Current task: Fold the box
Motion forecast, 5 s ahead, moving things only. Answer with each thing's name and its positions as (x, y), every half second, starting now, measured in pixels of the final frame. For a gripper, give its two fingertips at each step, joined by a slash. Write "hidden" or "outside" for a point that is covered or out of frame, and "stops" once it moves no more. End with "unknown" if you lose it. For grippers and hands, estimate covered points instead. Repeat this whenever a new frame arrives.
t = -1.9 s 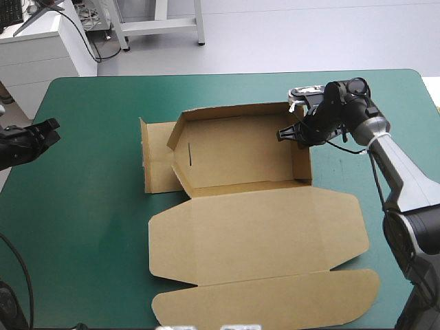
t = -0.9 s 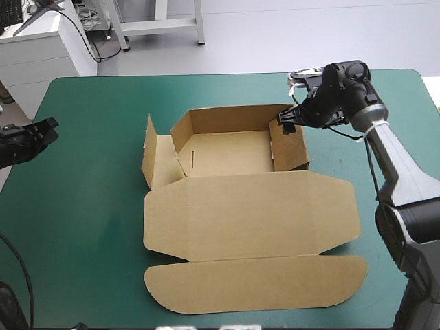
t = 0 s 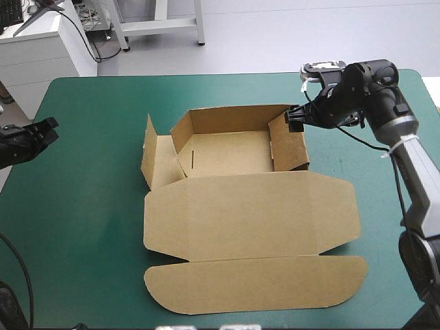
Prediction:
brown cardboard box: (247, 210) (247, 210) (247, 210) (250, 208) (248, 195) (234, 181) (228, 181) (234, 177) (244, 176) (251, 176) (247, 177)
left gripper: (58, 124)/(55, 120) (57, 124)/(54, 120) (57, 124)/(54, 119) (57, 124)/(54, 119) (58, 125)/(55, 120) (65, 129)/(63, 124) (89, 131)/(88, 127) (125, 129)/(123, 124) (154, 124)/(152, 119) (169, 125)/(168, 119) (183, 137)/(182, 132)
right gripper: (294, 131)/(327, 128) (284, 148)/(320, 145) (287, 155)/(313, 153) (297, 145)/(303, 144) (297, 127)/(303, 125) (293, 114)/(299, 112) stops

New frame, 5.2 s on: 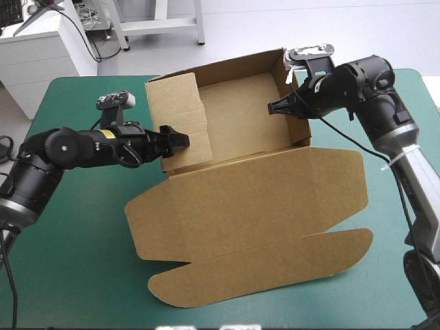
brown cardboard box: (245, 177) (249, 184) (254, 188) (254, 192) (246, 204) (244, 213) (242, 215) stops
left gripper: (189, 143)/(188, 138) (188, 142)/(186, 137) (182, 141)/(180, 137) (175, 145)/(170, 143) (174, 155)/(169, 154) (178, 161)/(173, 160) (184, 163)/(172, 162) (190, 151)/(170, 149) (196, 128)/(168, 126) (166, 173)/(147, 160) (135, 219)/(124, 196)
right gripper: (290, 115)/(296, 113) (289, 120)/(295, 117) (290, 123)/(297, 121) (292, 126)/(298, 124) (287, 135)/(293, 133) (285, 145)/(292, 143) (284, 150)/(294, 148) (277, 145)/(296, 141) (267, 135)/(298, 129) (269, 139)/(301, 132) (272, 142)/(305, 136)

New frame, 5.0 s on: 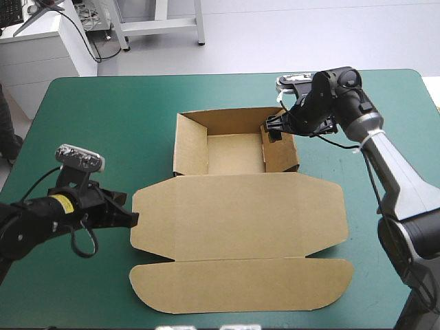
brown cardboard box: (239, 214) (239, 214) (244, 218) (278, 198) (367, 171) (383, 183) (388, 190) stops
left gripper: (135, 219)/(124, 195) (126, 250)/(116, 219) (123, 256)/(114, 223) (123, 255)/(115, 222) (124, 254)/(115, 220) (124, 254)/(115, 220) (123, 255)/(114, 221) (123, 256)/(114, 223) (120, 255)/(111, 219) (115, 268)/(107, 225) (110, 297)/(102, 246)
right gripper: (272, 142)/(305, 136) (270, 154)/(305, 150) (279, 158)/(296, 155) (321, 139)/(327, 136) (436, 131)/(438, 130) outside outside outside outside (330, 188)/(342, 160) (341, 251)/(359, 212)

